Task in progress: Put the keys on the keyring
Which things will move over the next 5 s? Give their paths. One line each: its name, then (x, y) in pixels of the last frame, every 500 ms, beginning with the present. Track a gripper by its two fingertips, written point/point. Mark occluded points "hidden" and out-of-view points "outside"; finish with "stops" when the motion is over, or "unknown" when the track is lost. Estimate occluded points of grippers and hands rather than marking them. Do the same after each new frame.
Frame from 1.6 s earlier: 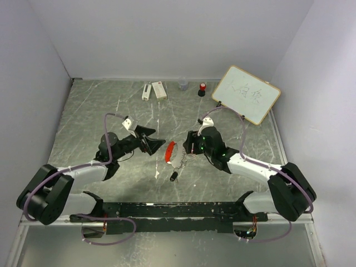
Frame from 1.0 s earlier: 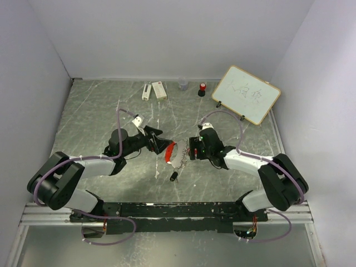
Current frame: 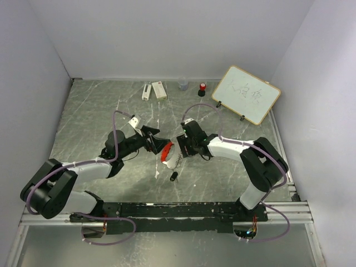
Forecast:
red-handled metal keyring: (172, 155) (172, 155) (174, 154) (177, 151) (184, 143) (184, 139) (180, 137) (177, 135) stops
black key fob: (174, 176) (173, 177) (172, 177) (173, 175) (180, 163) (185, 157) (181, 156) (177, 157) (178, 157) (173, 157) (172, 157)
red-tagged key: hidden hidden hidden hidden hidden (184, 141) (180, 138) (177, 135) (176, 134) stops
robot's left gripper: (160, 130)/(169, 140) (157, 131)/(167, 139) (156, 131)/(167, 140) (158, 132)/(168, 141) (161, 130)/(169, 142) (164, 127)/(173, 141) (170, 126)/(178, 141) (173, 123)/(181, 139) (175, 128)/(179, 136) stops
robot's right gripper: (184, 153)/(195, 148) (186, 153)/(190, 151) (190, 155)/(191, 155) (191, 150)/(192, 150) (189, 141)/(190, 141) (186, 136)/(187, 136) (183, 136)/(184, 135) stops

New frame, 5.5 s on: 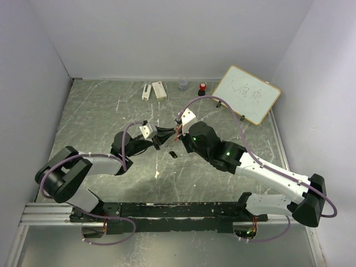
red-handled metal keyring: (177, 134) (175, 134) (176, 129) (177, 126) (177, 136) (176, 142) (177, 142) (178, 140) (178, 136) (178, 133) (178, 132)
black key fob: (173, 154) (171, 152) (171, 150) (168, 147) (164, 154) (166, 161) (167, 162) (168, 161) (167, 159) (167, 157) (166, 156)
red-tagged key: (177, 132) (175, 133) (171, 132) (168, 133) (167, 140) (167, 143) (168, 143) (169, 142) (169, 140) (169, 137) (168, 136)
robot's left gripper: (175, 130)/(175, 130) (175, 131)/(175, 131) (175, 128)/(175, 128) (171, 126)/(171, 126) (173, 138)/(173, 138) (173, 139)/(173, 139) (172, 140)/(172, 140) (172, 139)/(172, 139) (172, 136)/(172, 136) (171, 133)/(171, 133) (171, 133)/(171, 133)
robot's right gripper: (182, 136)/(182, 136) (177, 140)/(178, 139) (166, 144)/(170, 140) (185, 130)/(197, 124) (183, 134)/(194, 126) (174, 140)/(180, 134) (178, 135)/(179, 135) (187, 129)/(191, 127) (171, 145)/(177, 138) (169, 143)/(176, 137) (171, 138)/(176, 134)

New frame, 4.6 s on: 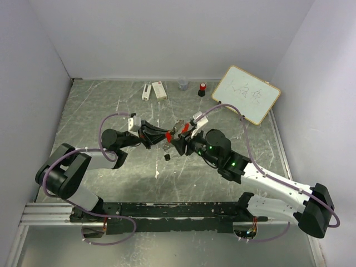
red-handled metal keyring: (178, 132) (178, 132) (177, 128) (176, 123) (177, 120) (178, 127) (175, 141) (174, 144) (174, 144) (175, 143) (177, 140)
black key fob: (167, 157) (165, 156) (166, 153) (167, 146) hidden (173, 150) (167, 159) (166, 160) (166, 164) stops
red-tagged key: (169, 136) (168, 136) (169, 132) (169, 126) hidden (169, 130) (165, 141) (166, 143) (166, 143) (168, 142) (170, 142)
robot's left gripper: (171, 133)/(171, 133) (171, 133)/(171, 133) (170, 129)/(170, 129) (172, 122)/(172, 122) (173, 123)/(173, 123) (172, 127)/(172, 127) (170, 139)/(170, 139) (170, 141)/(170, 141) stops
robot's right gripper: (171, 140)/(178, 135) (170, 139)/(173, 137) (171, 135)/(172, 135) (169, 133)/(169, 132) (160, 151)/(164, 143) (181, 134)/(190, 125) (182, 139)/(188, 131) (173, 144)/(177, 137) (171, 139)/(173, 136) stops

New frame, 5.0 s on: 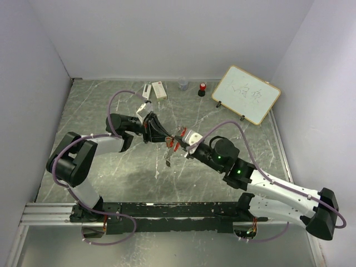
black key fob: (168, 163) (168, 162) (167, 162) (172, 165) (169, 165) (166, 165) (168, 167) (170, 170) (167, 167) (167, 168) (170, 166)
red-tagged key: (170, 142) (169, 141) (169, 141) (169, 141) (174, 138) (176, 138) (174, 142) stops
robot's left gripper: (173, 141)/(173, 141) (174, 139)/(174, 139) (173, 139)/(173, 139) (174, 140)/(174, 140) (176, 129)/(171, 144) (164, 122)/(163, 136) (168, 127)/(167, 145) (165, 127)/(167, 136) (168, 129)/(169, 136) (169, 132)/(170, 140) (168, 133)/(169, 140)
robot's right gripper: (174, 137)/(174, 136) (179, 138)/(182, 134) (174, 139)/(177, 136) (174, 136)/(175, 135) (175, 136)/(176, 135) (180, 135)/(181, 134) (176, 139)/(176, 139) stops

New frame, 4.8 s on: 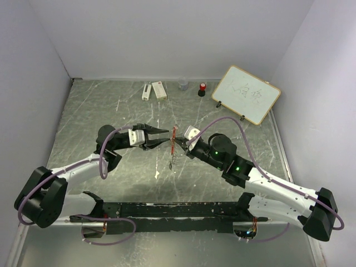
red-handled metal keyring: (174, 142) (175, 142) (174, 142) (172, 142) (177, 141) (177, 140) (177, 136) (178, 135) (179, 135) (173, 133) (169, 133)
black key fob: (170, 166) (171, 167) (172, 167) (169, 168) (170, 164) (180, 166) (182, 163) (183, 161) (181, 161) (183, 154) (185, 153)
red-tagged key: (172, 142) (173, 142) (172, 142) (171, 142) (174, 140) (175, 140) (174, 137) (174, 135) (173, 135) stops
robot's left gripper: (169, 132)/(170, 139) (168, 134)/(169, 141) (169, 134)/(170, 141) (170, 138)/(170, 139) (172, 137)/(172, 137) (172, 136)/(172, 136) (173, 135)/(173, 135) (173, 135)/(173, 135) (173, 134)/(173, 134) (170, 129)/(170, 129) (170, 127)/(170, 127)
robot's right gripper: (174, 138)/(174, 138) (175, 137)/(175, 136) (172, 139)/(173, 139) (172, 138)/(172, 138) (173, 137)/(174, 136) (173, 134)/(173, 134) (171, 132)/(171, 131) (171, 132)/(171, 131) (168, 130)/(169, 129) (175, 127)/(179, 122) (184, 127)/(191, 122)

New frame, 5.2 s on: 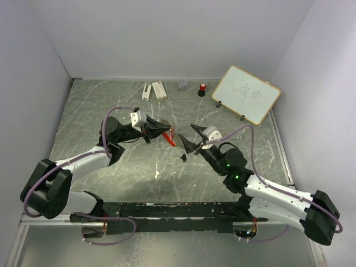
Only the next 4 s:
red-handled metal keyring: (170, 134) (171, 131) (173, 128) (173, 120) (164, 127) (158, 137) (161, 139) (167, 138) (173, 137)
black key fob: (184, 157) (183, 154) (182, 151) hidden hidden (171, 157) (171, 154) (172, 151) (173, 148)
red-tagged key: (172, 133) (173, 132) (173, 132) (172, 128) (163, 131) (156, 136) (160, 135) (167, 131) (174, 128)
robot's left gripper: (170, 127)/(170, 127) (171, 126)/(171, 126) (171, 126)/(171, 126) (157, 110)/(166, 126) (130, 109)/(146, 113) (126, 113)/(142, 113) (131, 118)/(146, 117) (133, 120)/(148, 119) (133, 119)/(148, 118)
robot's right gripper: (179, 133)/(190, 124) (175, 143)/(186, 132) (180, 133)/(181, 131) (182, 127)/(183, 126) (172, 131)/(173, 130) (163, 146)/(164, 145) (171, 138)/(172, 138) (184, 131)/(194, 131) (209, 111)/(227, 119)

